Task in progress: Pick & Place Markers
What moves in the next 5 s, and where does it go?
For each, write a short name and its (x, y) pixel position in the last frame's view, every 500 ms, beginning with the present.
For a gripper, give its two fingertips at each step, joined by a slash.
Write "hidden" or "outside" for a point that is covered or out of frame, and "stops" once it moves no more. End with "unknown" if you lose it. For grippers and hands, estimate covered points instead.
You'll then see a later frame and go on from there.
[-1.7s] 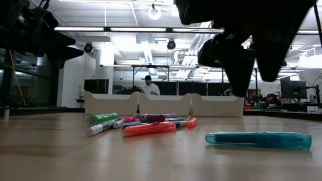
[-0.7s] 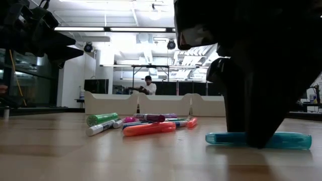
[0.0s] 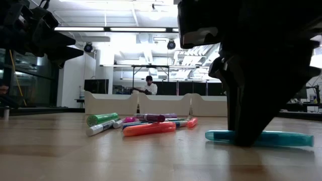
teal highlighter: (260, 138) (245, 127) (230, 116) (199, 89) (181, 83) (178, 81) (172, 88) (169, 94) hidden hidden hidden
robot's right gripper: (261, 180)/(254, 174) (240, 159)/(238, 157) (216, 118)/(216, 117) (187, 84)/(187, 84) (174, 82)/(175, 82) (172, 79)/(173, 80) (167, 87)/(167, 87) (165, 95)/(165, 95) (166, 95)/(166, 95) (168, 87)/(169, 87) (173, 81)/(175, 82)

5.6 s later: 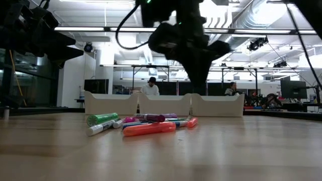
red-orange highlighter: (192, 123) (192, 123) (193, 123) (201, 123) (213, 122) (214, 122) (214, 122) (214, 122) (209, 115) (188, 95) (173, 76)
magenta-capped marker: (149, 118) (150, 113) (150, 109) (149, 108) (157, 113) (157, 115) (152, 116) (129, 123) (94, 129) (83, 130) (83, 130)
blue Expo marker: (155, 125) (156, 120) (157, 116) (168, 114) (160, 124) stops
thick purple marker: (161, 117) (161, 117) (160, 117) (158, 118) (156, 118) stops
green highlighter: (102, 119) (102, 119) (102, 119) (102, 119) (94, 119) stops
white marker with green cap: (102, 127) (102, 127) (102, 127) (95, 127) (86, 127) stops
white marker with red print: (120, 123) (120, 123) (120, 123) (113, 123) (107, 123) (106, 123) (105, 123) stops
pink highlighter: (130, 121) (130, 121) (130, 121) (125, 121) (123, 121) stops
robot's right gripper: (199, 86)/(203, 86) (192, 110)/(207, 111) (186, 117)/(208, 119) (200, 121)/(221, 120) (205, 122)/(224, 119) (209, 133)/(223, 130) (213, 133)/(219, 131) (216, 132)/(217, 132) (210, 119)/(212, 119) (185, 95)/(186, 95) (173, 77)/(174, 77)

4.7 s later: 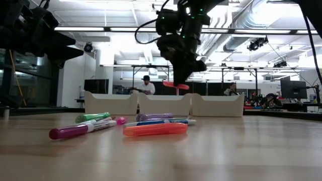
red-orange highlighter: (176, 85) (171, 80) (168, 89) (170, 94) hidden hidden hidden hidden hidden hidden hidden
robot's right gripper: (176, 85)/(177, 85) (171, 78)/(171, 78) (171, 91)/(171, 91) (172, 94)/(172, 93) (172, 94)/(172, 93) (169, 86)/(168, 85) (165, 78)/(159, 79) (167, 82)/(157, 84) (165, 104)/(156, 103) (166, 120)/(157, 119) (165, 121)/(159, 120)

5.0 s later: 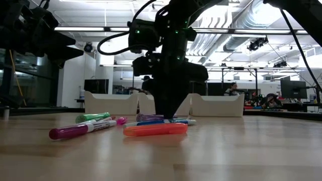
thick purple marker: (156, 118) (156, 118) (156, 118) (163, 109) (178, 84) (202, 84) (215, 84) hidden hidden hidden hidden
robot's right gripper: (165, 121)/(159, 120) (163, 120)/(161, 121) (163, 121)/(163, 121) (163, 114)/(163, 115) (184, 84)/(183, 85) (206, 84)/(206, 84) (218, 85)/(218, 85) (216, 94)/(215, 94) (213, 96)/(212, 95) (208, 94)/(209, 93) (186, 87)/(190, 87)

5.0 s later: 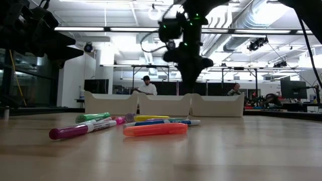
blue Expo marker: (162, 124) (162, 124) (162, 124) (162, 124) (171, 125) (186, 126) stops
brown-capped marker: (190, 119) (190, 119) (190, 119) (190, 119) (192, 119) (195, 120) (196, 120) (197, 120) (194, 120) (192, 120) (175, 84)
green-capped Office marker: (161, 121) (161, 121) (161, 121) (161, 121) (158, 122) (152, 123) stops
robot's left gripper: (82, 54)/(75, 44) (82, 54)/(75, 44) (82, 54)/(75, 44) (82, 54)/(75, 44) (82, 54)/(75, 44) (82, 54)/(75, 44) (83, 53)/(75, 43) (83, 53)/(75, 43) (83, 53)/(75, 43) (85, 48)/(78, 37) (93, 51)/(89, 40)
robot's right gripper: (186, 87)/(190, 87) (165, 79)/(171, 81) (177, 84)/(185, 85) (178, 102)/(193, 102) (188, 121)/(205, 121) (185, 124)/(203, 124) (189, 125)/(203, 124) (189, 125)/(202, 124) (195, 125)/(199, 124) (199, 124)/(200, 124) (193, 102)/(194, 102)

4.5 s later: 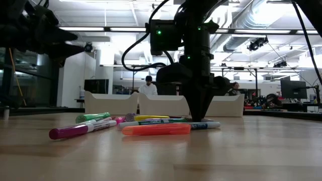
brown-capped marker: (192, 120) (175, 84) (159, 49) (136, 34) (166, 98) (174, 115) stops
robot's left gripper: (85, 48)/(78, 37) (93, 51)/(89, 40) (111, 39)/(109, 26) (148, 16)/(149, 2) (158, 19)/(161, 5) (151, 25)/(154, 12) (140, 28)/(143, 17) (129, 28)/(131, 17) (126, 33)/(129, 21) stops
robot's right gripper: (199, 124)/(200, 124) (193, 102)/(194, 102) (164, 55)/(164, 56) (157, 25)/(157, 25) (160, 25)/(160, 26) (182, 50)/(182, 50) (186, 78)/(186, 78) (187, 98)/(187, 98) (188, 107)/(188, 107) (183, 107)/(183, 107) (181, 107)/(181, 107)

